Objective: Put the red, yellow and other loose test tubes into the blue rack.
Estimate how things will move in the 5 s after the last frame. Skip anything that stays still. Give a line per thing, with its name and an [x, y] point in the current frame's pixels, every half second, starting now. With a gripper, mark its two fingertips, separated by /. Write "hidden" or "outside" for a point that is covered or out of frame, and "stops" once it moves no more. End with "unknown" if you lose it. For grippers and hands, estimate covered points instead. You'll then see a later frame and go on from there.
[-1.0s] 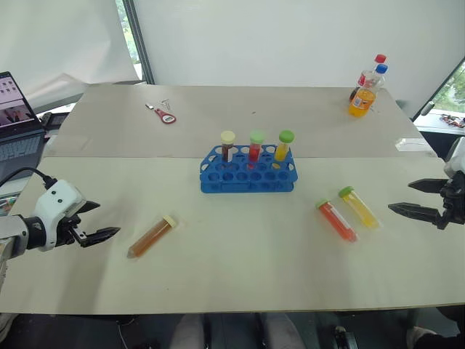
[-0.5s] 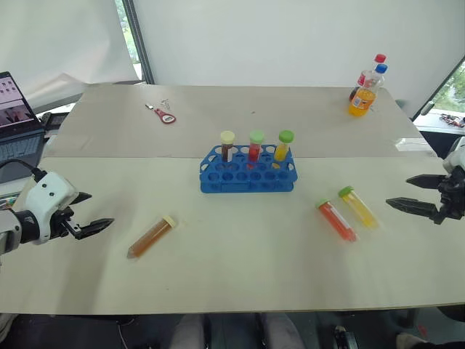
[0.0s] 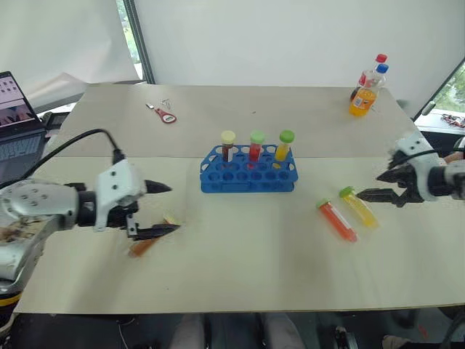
yellow test tube with green cap: [360, 208] [362, 208] [364, 207] [311, 159] [293, 151] [285, 155] [285, 158] [288, 167] [288, 167] [293, 168] [293, 168]
red test tube with green cap: [337, 221] [339, 221] [339, 221] [342, 222] [339, 221] [339, 221] [336, 220] [337, 220] [339, 221] [342, 222] [323, 208]
left gripper: [181, 226]/[172, 189] [216, 247]/[216, 204] [214, 251]/[213, 209] [215, 221]/[204, 185] [216, 218]/[204, 181] [218, 219]/[206, 182] [220, 213]/[207, 178] [219, 211]/[204, 177] [211, 222]/[201, 188] [218, 241]/[210, 204] [218, 233]/[208, 197]
right gripper: [356, 195]/[376, 179] [348, 214]/[355, 178] [355, 212]/[365, 177] [301, 161]/[316, 149] [284, 152]/[298, 146] [275, 156]/[290, 151] [275, 158]/[292, 154] [283, 180]/[302, 170] [320, 201]/[344, 180] [326, 222]/[333, 193] [310, 208]/[315, 184]

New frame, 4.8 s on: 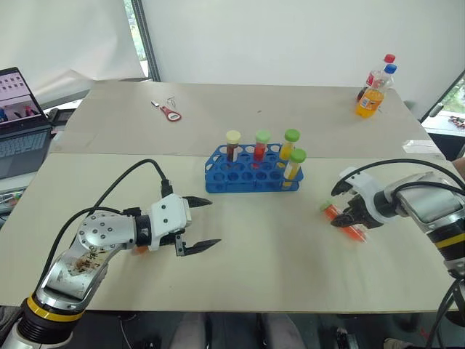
red test tube with green cap: [344, 222] [291, 186] [259, 161] [257, 158] [256, 164] [257, 168] [262, 168] [264, 168] [269, 168] stops
brown test tube with cream cap: [155, 233] [155, 233] [154, 234] [151, 236] [150, 237] [150, 237] [154, 234] [158, 227] [217, 165] [241, 152] [243, 156]
left gripper: [222, 239]/[213, 203] [213, 223]/[200, 189] [208, 214]/[192, 180] [208, 214]/[194, 180] [209, 210]/[194, 178] [178, 222]/[164, 193] [164, 235]/[150, 210] [173, 229]/[164, 213] [232, 163]/[220, 152] [256, 146]/[244, 137] [257, 150]/[245, 142]
right gripper: [331, 223]/[331, 195] [280, 185]/[290, 168] [249, 158]/[265, 150] [248, 153]/[264, 150] [247, 164]/[267, 159] [252, 206]/[264, 185] [257, 237]/[259, 205] [267, 240]/[268, 208] [287, 237]/[296, 208] [290, 216]/[308, 189] [291, 209]/[313, 185]

